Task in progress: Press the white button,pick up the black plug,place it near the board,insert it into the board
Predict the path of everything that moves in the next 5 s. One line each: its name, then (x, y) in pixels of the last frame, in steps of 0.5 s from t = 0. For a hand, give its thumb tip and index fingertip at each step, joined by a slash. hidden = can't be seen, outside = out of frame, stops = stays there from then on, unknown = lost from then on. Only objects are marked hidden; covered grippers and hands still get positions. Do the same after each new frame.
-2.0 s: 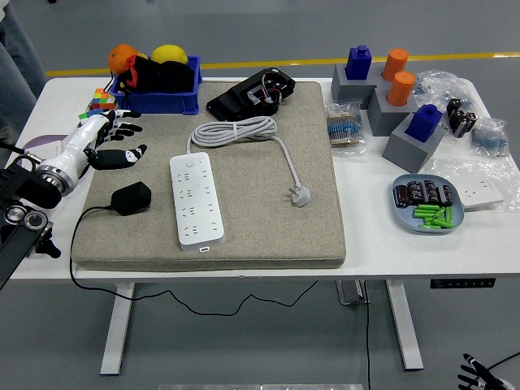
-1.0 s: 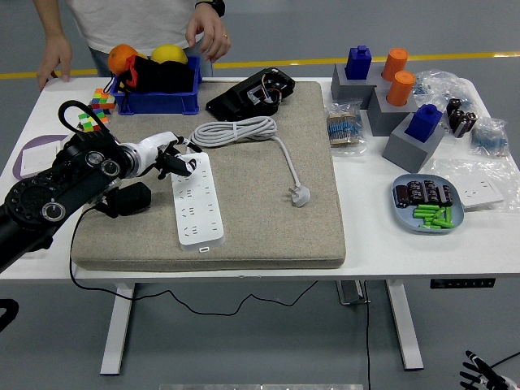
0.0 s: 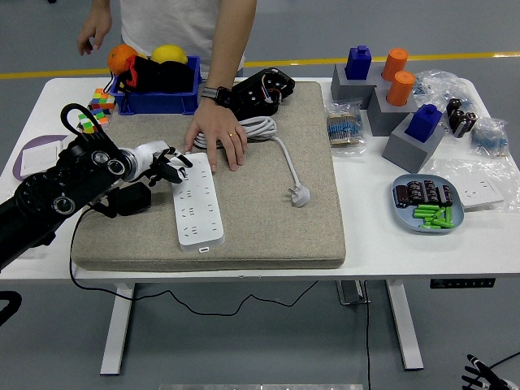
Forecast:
left robot hand: (184, 170)/(192, 166) (184, 168)/(192, 164) (181, 165)/(189, 159) (184, 163)/(192, 158) (180, 167)/(189, 163) (183, 169)/(192, 164) (180, 145)/(188, 137) (151, 144)/(161, 134) (133, 191)/(135, 168) (130, 214)/(126, 187) (134, 206)/(132, 185)
human hand on the left: (97, 49)/(82, 54) (97, 59)/(83, 66) (97, 58)/(83, 65) (102, 60)/(87, 68) (102, 60)/(87, 68) (104, 61)/(89, 69) (100, 63)/(86, 70) (101, 61)/(89, 69) (104, 63)/(94, 71) stops

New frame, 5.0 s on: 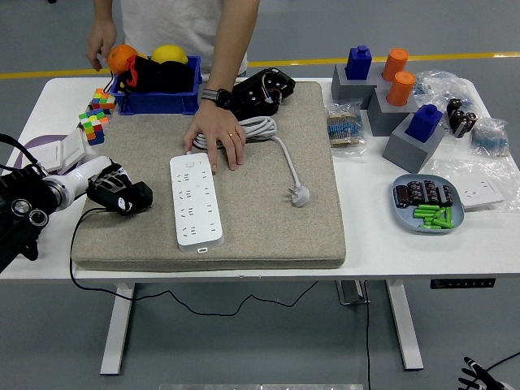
black plug: (133, 197) (141, 198) (157, 180) (174, 185) (181, 185) (175, 185) (175, 189) stops
left robot hand: (134, 206)/(132, 185) (141, 200)/(140, 187) (156, 186)/(156, 169) (172, 192)/(175, 169) (179, 194)/(182, 170) (173, 194)/(176, 171) (174, 198)/(177, 174) (180, 197)/(184, 173) (181, 200)/(186, 174) stops

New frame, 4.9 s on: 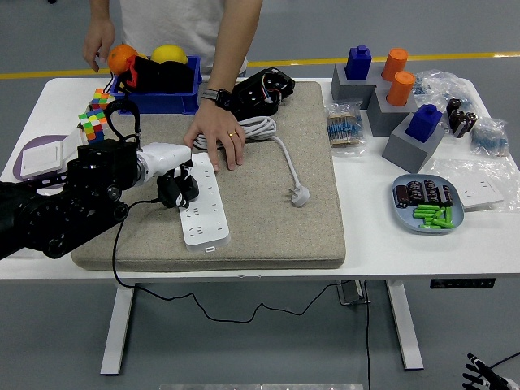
left robot hand: (184, 203)/(188, 176) (184, 198)/(188, 171) (180, 199)/(184, 172) (182, 197)/(188, 171) (197, 174)/(203, 147) (185, 162)/(189, 136) (175, 179)/(179, 167) (178, 182)/(188, 160) (180, 185)/(188, 167) (187, 188)/(196, 168) (188, 165)/(194, 144)

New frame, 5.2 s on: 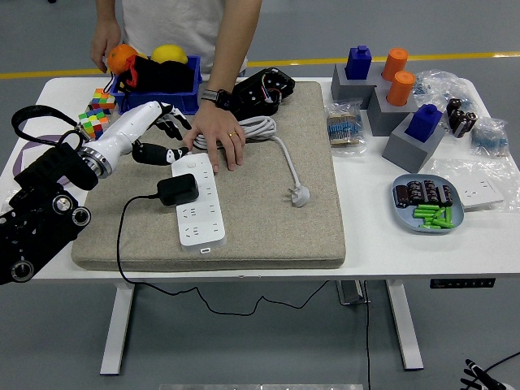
left robot hand: (187, 149)/(190, 128) (119, 123)/(116, 102) (90, 121)/(77, 86) (91, 115)/(76, 78) (86, 117)/(74, 83) (86, 121)/(75, 90) (87, 117)/(77, 88) (89, 111)/(79, 83) (90, 110)/(80, 83) (90, 112)/(81, 84) (95, 114)/(87, 87)
human hand on the left: (110, 63)/(104, 72) (102, 40)/(93, 53) outside outside outside outside outside outside outside outside outside
human hand on the right: (188, 152)/(216, 172) (188, 151)/(219, 171) (206, 28)/(222, 29) outside outside outside outside outside outside outside outside

